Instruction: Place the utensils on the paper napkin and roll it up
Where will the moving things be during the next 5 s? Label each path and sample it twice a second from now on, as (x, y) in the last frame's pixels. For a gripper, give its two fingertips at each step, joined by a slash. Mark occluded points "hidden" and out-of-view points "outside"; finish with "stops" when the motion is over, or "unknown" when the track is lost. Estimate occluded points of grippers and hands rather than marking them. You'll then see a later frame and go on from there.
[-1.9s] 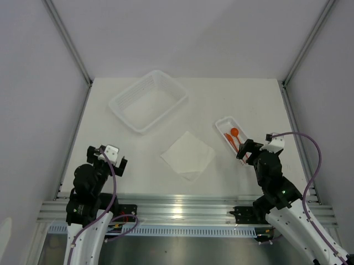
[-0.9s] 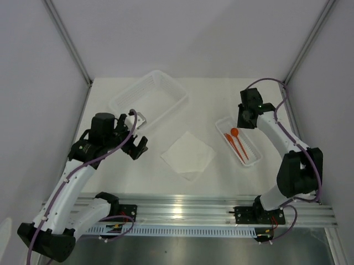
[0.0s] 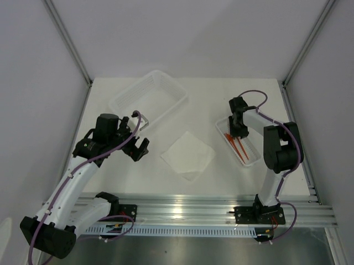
orange plastic spoon: (240, 143) (237, 142) (236, 135) (230, 131) (194, 144) (184, 150) (186, 153) (189, 156) stops
robot's right gripper: (235, 138)/(240, 138) (235, 138)/(236, 138) (235, 136)/(236, 136) (226, 120)/(226, 120) (188, 137)/(188, 137) (183, 142)/(184, 142) (185, 146)/(186, 146) (190, 148)/(191, 148) (191, 147)/(192, 147) stops

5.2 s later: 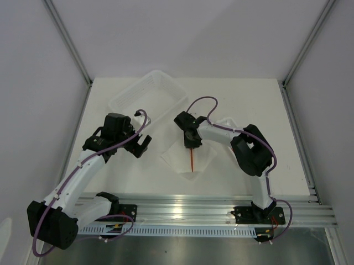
robot's left gripper: (133, 135)/(147, 148) (133, 135)/(147, 148) (133, 135)/(147, 148) (133, 135)/(147, 148) (133, 136)/(147, 149) (133, 136)/(147, 149) (133, 136)/(147, 149) (133, 136)/(147, 149) (133, 137)/(147, 149) (126, 137)/(140, 151) (121, 140)/(136, 153)
robot's right gripper: (191, 148)/(193, 147) (192, 147)/(192, 147) (191, 148)/(194, 147) (190, 140)/(195, 140) (232, 130)/(234, 130) (232, 146)/(235, 146) (233, 146)/(233, 146) (236, 144)/(236, 144) (234, 144)/(239, 144) (230, 144)/(234, 145) (233, 141)/(233, 141)

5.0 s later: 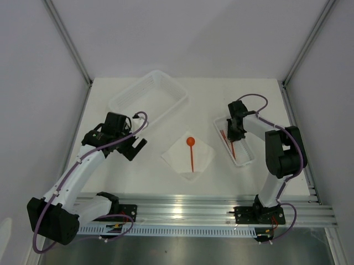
orange plastic knife: (232, 144) (237, 144) (239, 142) (231, 141) (231, 141) (230, 142) (230, 141) (223, 139) (205, 135) (196, 147) (197, 151)
robot's right gripper: (232, 141)/(232, 141) (237, 136)/(237, 136) (240, 133)/(240, 133) (238, 120)/(238, 120) (232, 137)/(236, 137) (230, 142)/(232, 142) (232, 142)/(232, 142) (239, 137)/(239, 137) (214, 128)/(214, 128) (198, 150)/(198, 150) (198, 151)/(198, 151)

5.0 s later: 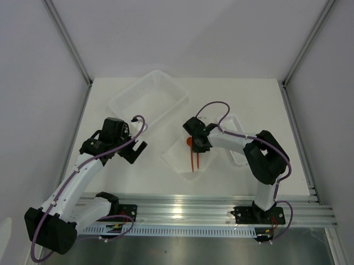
robot's left gripper: (124, 142)/(138, 155) (124, 143)/(138, 156) (124, 143)/(138, 156) (124, 143)/(138, 156) (124, 143)/(139, 156) (124, 143)/(139, 156) (124, 143)/(139, 156) (124, 143)/(139, 156) (124, 143)/(139, 156) (124, 143)/(139, 156) (118, 137)/(133, 150)
robot's right gripper: (198, 151)/(198, 151) (196, 151)/(196, 151) (196, 150)/(196, 150) (194, 152)/(194, 152) (195, 153)/(195, 153) (195, 155)/(195, 155) (195, 154)/(195, 154) (194, 154)/(196, 154) (194, 153)/(197, 153) (225, 125)/(227, 125) (234, 137)/(235, 137)

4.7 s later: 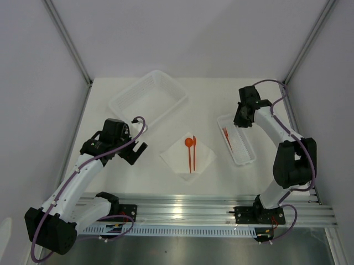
orange plastic fork: (228, 140) (228, 141) (228, 142) (231, 141) (229, 137) (206, 136) (183, 153) (183, 155) stops
robot's left gripper: (124, 143)/(139, 156) (112, 133)/(128, 146) (108, 133)/(125, 144) (110, 134)/(127, 145) (112, 135)/(128, 146) (114, 135)/(130, 146) stops
robot's right gripper: (236, 126)/(238, 126) (232, 139)/(233, 139) (227, 143)/(230, 143) (231, 143)/(231, 143) (239, 134)/(239, 134) (194, 132)/(194, 132) (184, 150)/(184, 150) (184, 152)/(184, 152) (185, 155)/(185, 155) stops

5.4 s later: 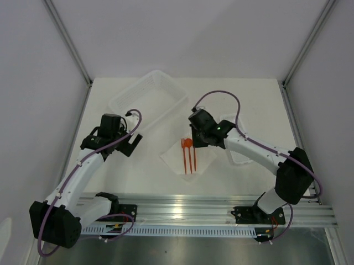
robot's left gripper: (115, 136)/(132, 147) (128, 120)/(142, 132) (146, 134)/(158, 146) (148, 137)/(159, 149) (150, 136)/(160, 148) (149, 136)/(160, 148) (149, 135)/(160, 148) (150, 136)/(160, 148) (160, 141)/(167, 152) (157, 141)/(158, 157) (182, 154)/(177, 163)
robot's right gripper: (194, 144)/(196, 144) (198, 137)/(198, 137) (191, 137)/(191, 137) (190, 162)/(196, 158) (194, 172)/(194, 172) (189, 183)/(189, 183) (190, 174)/(190, 174) (189, 170)/(189, 170) (190, 166)/(190, 166) (190, 164)/(190, 164) (192, 163)/(192, 163)

